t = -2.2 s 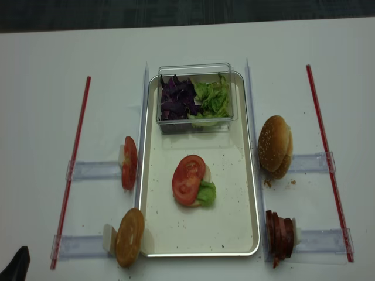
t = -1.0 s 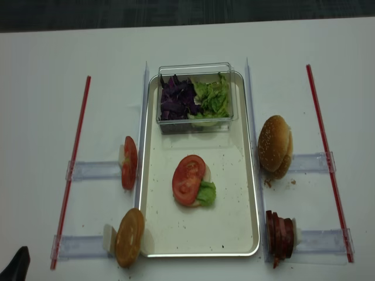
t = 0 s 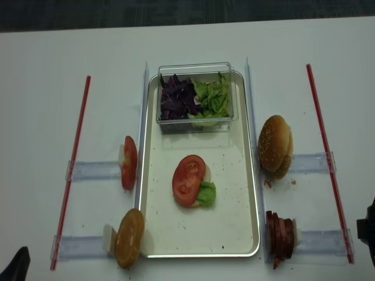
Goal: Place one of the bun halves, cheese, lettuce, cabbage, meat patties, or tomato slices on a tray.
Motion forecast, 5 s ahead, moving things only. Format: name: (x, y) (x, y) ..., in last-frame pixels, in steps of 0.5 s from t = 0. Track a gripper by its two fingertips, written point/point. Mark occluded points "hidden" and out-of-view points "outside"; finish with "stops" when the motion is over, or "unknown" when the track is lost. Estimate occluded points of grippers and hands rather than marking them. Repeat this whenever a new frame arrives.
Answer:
right gripper: outside outside (355, 249)/(374, 246) (354, 238)/(374, 235) (350, 232)/(374, 229) (347, 232)/(374, 229) (346, 233)/(374, 229) (336, 232)/(368, 228) (296, 226)/(336, 223) (268, 226)/(309, 221) (248, 229)/(289, 222)

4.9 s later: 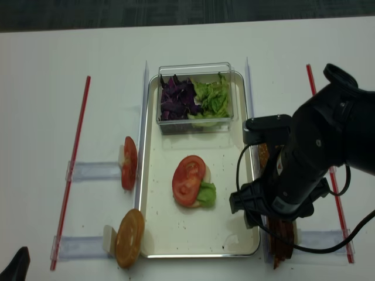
round meat slice: (270, 232) (270, 232) (270, 232) (270, 232) (271, 232) (272, 232) (272, 226) (271, 218) (270, 210) (279, 203) (300, 186)
right gripper: (248, 228)/(289, 221) (246, 230)/(287, 223) (244, 232)/(284, 225) (243, 234)/(281, 226) (257, 231)/(278, 226) (267, 229)/(275, 227) (269, 222)/(274, 220) (268, 212)/(274, 211) (268, 203)/(274, 202) (277, 200)/(283, 199) (298, 183)/(304, 182)

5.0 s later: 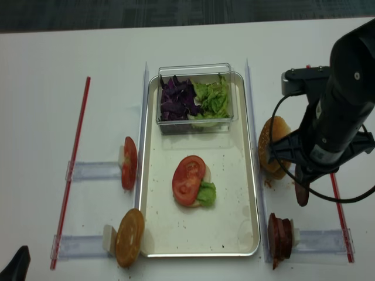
round meat slice: (302, 184) (286, 178) (255, 169) (236, 160) (233, 164) (221, 153) (207, 157) (192, 167) (184, 173) stops
right gripper: (299, 181)/(306, 181) (284, 174)/(290, 175) (255, 165)/(260, 168) (236, 156)/(240, 160) (232, 160)/(237, 164) (221, 148)/(225, 152) (206, 152)/(211, 156) (192, 162)/(196, 166) (183, 167)/(188, 171) stops

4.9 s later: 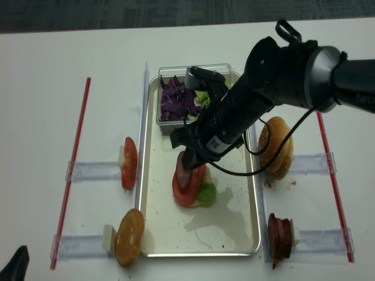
round meat slice: (184, 170) (187, 173) (190, 176) stops
right gripper: (183, 166)/(188, 169) (178, 171)/(194, 172) (172, 176)/(200, 174) (172, 177)/(201, 175) (174, 180)/(204, 177) (165, 156)/(198, 152) (169, 147)/(201, 137) (194, 147)/(225, 129) (206, 147)/(236, 126) (215, 124)/(247, 106) (225, 94)/(259, 80)

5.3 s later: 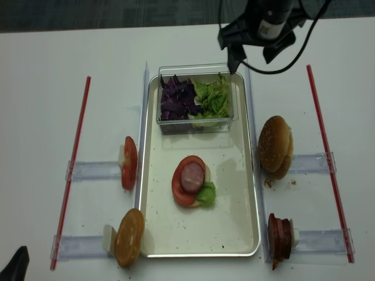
right gripper: (232, 74)/(267, 63) (269, 65)/(306, 58) (306, 55)/(344, 52) (332, 90)/(369, 88) (353, 167)/(374, 165) (371, 229)/(374, 226) outside outside outside outside outside

